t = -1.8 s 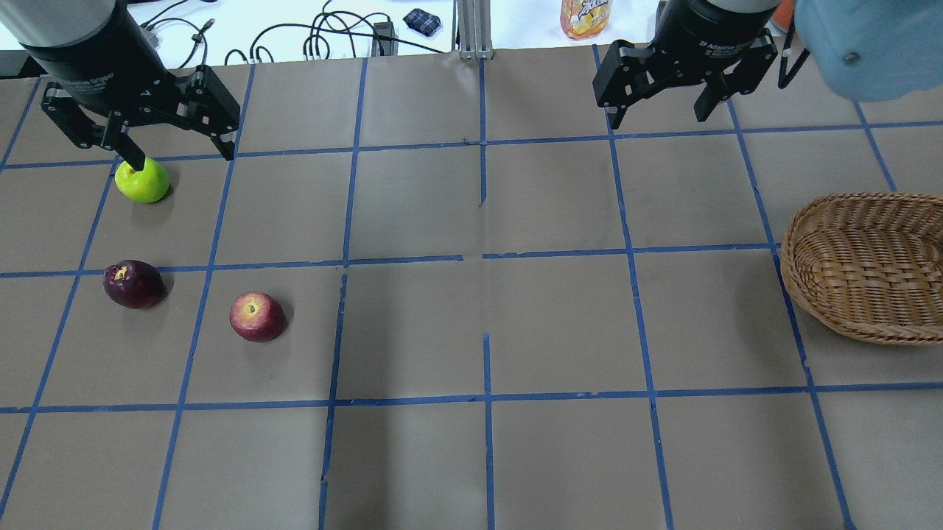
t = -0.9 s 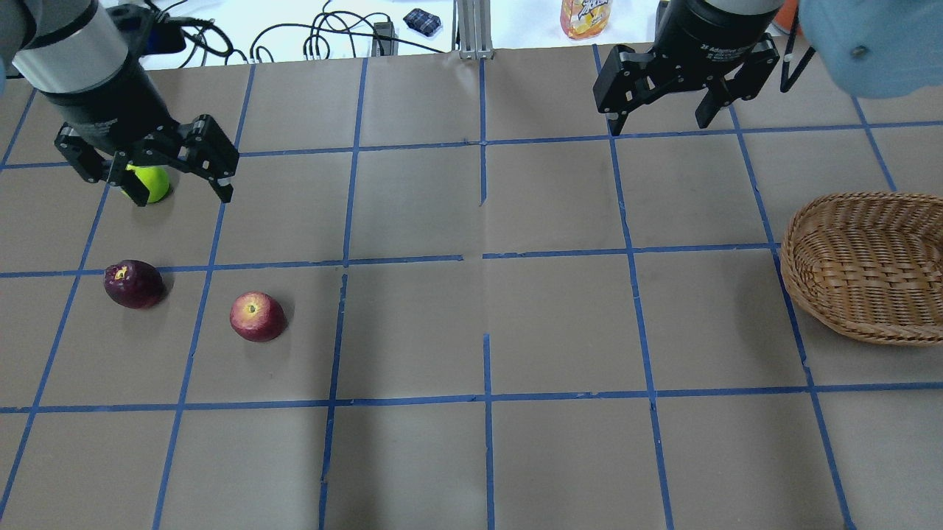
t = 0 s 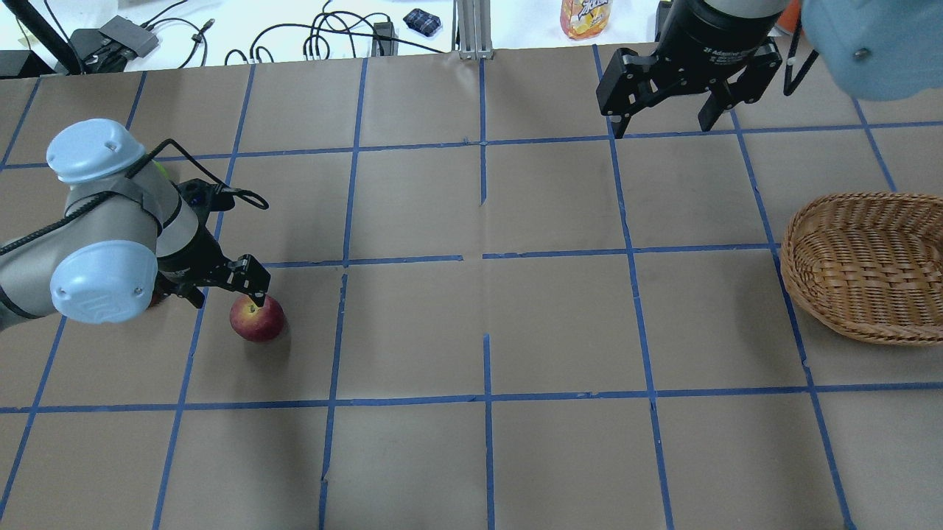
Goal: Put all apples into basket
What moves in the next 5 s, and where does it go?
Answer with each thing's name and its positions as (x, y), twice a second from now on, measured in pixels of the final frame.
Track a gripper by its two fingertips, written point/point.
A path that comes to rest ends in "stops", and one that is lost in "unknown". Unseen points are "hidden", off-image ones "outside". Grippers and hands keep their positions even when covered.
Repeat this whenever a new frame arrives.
red apple: (256, 317) (256, 317) (255, 307) (316, 276) (428, 259) (471, 258) stops
robot's left gripper: (204, 301)/(260, 299) (223, 320)/(275, 318) (233, 319)/(277, 314) (287, 281)/(331, 271) (413, 263)/(456, 249) (456, 268)/(497, 253) (417, 220)/(467, 203) (225, 199)/(281, 197) (98, 233)/(154, 233) (76, 254)/(129, 252) (96, 274)/(146, 271)
robot's right gripper: (618, 132)/(698, 126) (620, 144)/(702, 144) (630, 128)/(714, 128) (630, 107)/(713, 105) (626, 120)/(707, 119) (624, 123)/(704, 121) (618, 156)/(694, 152) (560, 195)/(627, 194) (470, 231)/(526, 232) (451, 248)/(503, 249) (456, 253)/(501, 252)

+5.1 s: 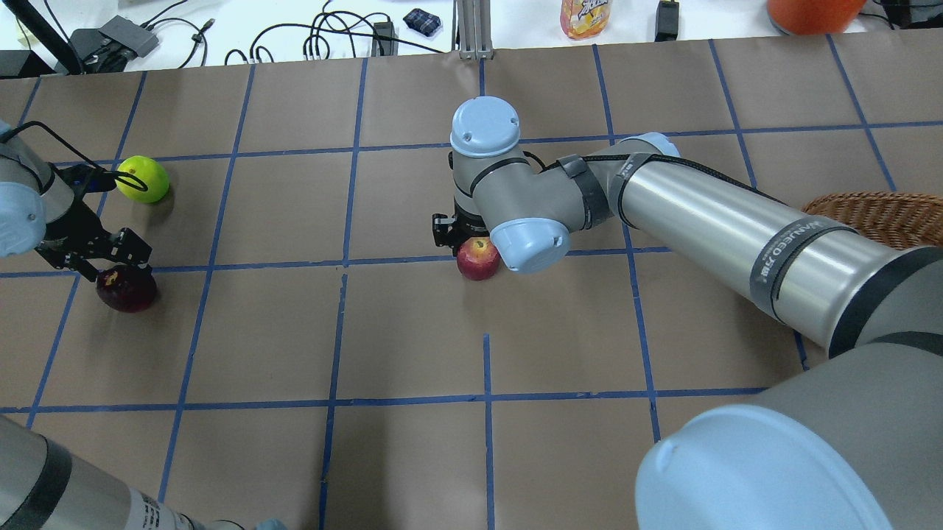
red apple: (477, 256) (552, 207) (743, 173) (899, 212) (941, 246) (938, 257) (937, 258) (937, 258) hidden hidden hidden
dark purple apple: (127, 287) (127, 289) (125, 289) (124, 249) (266, 196) (386, 189) (445, 197) (471, 203) stops
robot's left gripper: (99, 278)/(148, 274) (104, 286)/(153, 281) (111, 293)/(152, 287) (104, 257)/(149, 252) (243, 201)/(291, 190) (368, 192)/(414, 178) (430, 200)/(473, 188) (455, 208)/(497, 197) (404, 189)/(454, 178) (247, 168)/(300, 158) (119, 196)/(170, 188)
robot's right gripper: (458, 251)/(500, 250) (529, 194)/(573, 195) (720, 169)/(766, 165) (883, 203)/(930, 197) (939, 244)/outside outside (899, 190)/outside (758, 169)/(821, 168) (639, 170)/(700, 176) (542, 161)/(599, 172) (461, 163)/(512, 176)

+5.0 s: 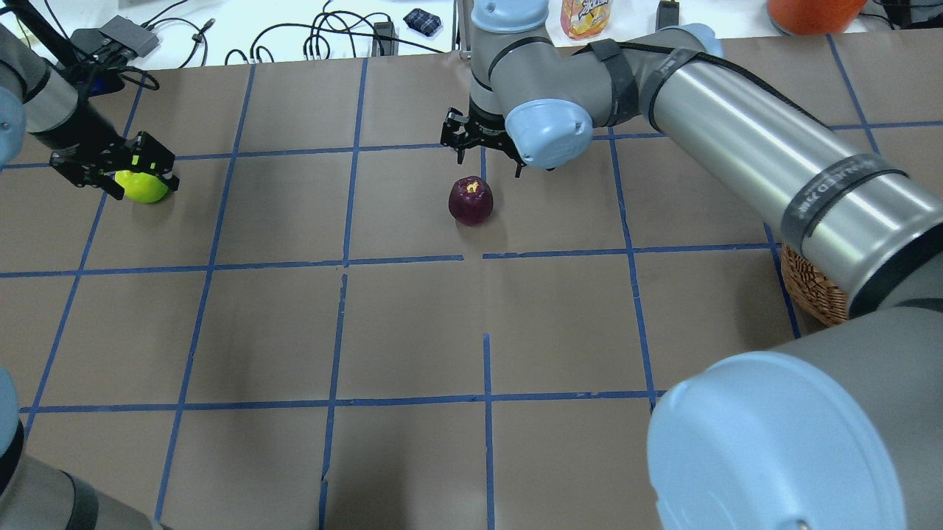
dark purple apple: (470, 200) (470, 200) (480, 195) (532, 173) (700, 161) (876, 215) (928, 248) (912, 262) stops
green apple: (141, 180) (141, 180) (141, 180) (141, 178) (141, 168) (250, 150) (402, 185) (478, 216) (481, 239) (496, 235) (488, 235)
robot's left gripper: (125, 195)/(176, 187) (79, 190)/(130, 190) (103, 180)/(148, 177) (119, 181)/(161, 178) (123, 170)/(162, 167) (230, 151)/(273, 142) (381, 191)/(427, 180) (460, 220)/(505, 210) (460, 230)/(508, 221) (413, 166)/(468, 158) (278, 115)/(352, 113)
robot's right gripper: (464, 161)/(516, 174) (440, 188)/(489, 197) (454, 203)/(499, 209) (502, 169)/(546, 173) (670, 165)/(723, 162) (860, 224)/(912, 216) (908, 250)/outside (903, 238)/outside (797, 213)/(856, 208) (655, 190)/(716, 198) (541, 176)/(598, 189)

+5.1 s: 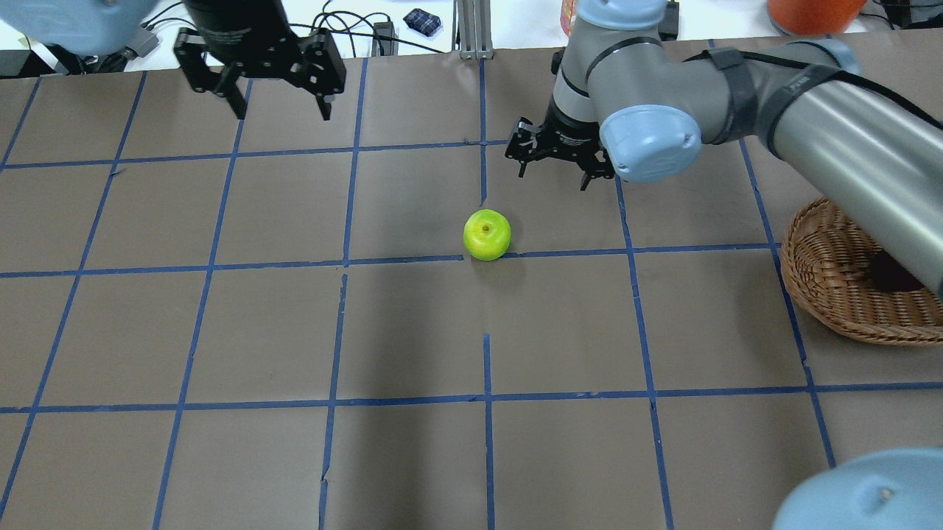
green apple: (486, 236) (486, 236) (485, 236) (495, 227) (562, 212) (746, 188) (848, 241) (854, 247) (855, 260) (860, 272) (860, 272)
robot's left gripper: (243, 115)/(321, 115) (125, 152)/(214, 146) (165, 150)/(252, 144) (155, 146)/(242, 141) (157, 151)/(243, 145) (149, 146)/(236, 141) (150, 152)/(237, 146) stops
robot's right gripper: (522, 174)/(578, 186) (471, 195)/(525, 201) (461, 215)/(512, 218) (463, 232)/(505, 232) (528, 191)/(574, 189) (715, 174)/(766, 169) (835, 234)/(885, 230) (847, 246)/(906, 240) (845, 184)/(910, 177) (752, 106)/(830, 107) (637, 109)/(714, 112)

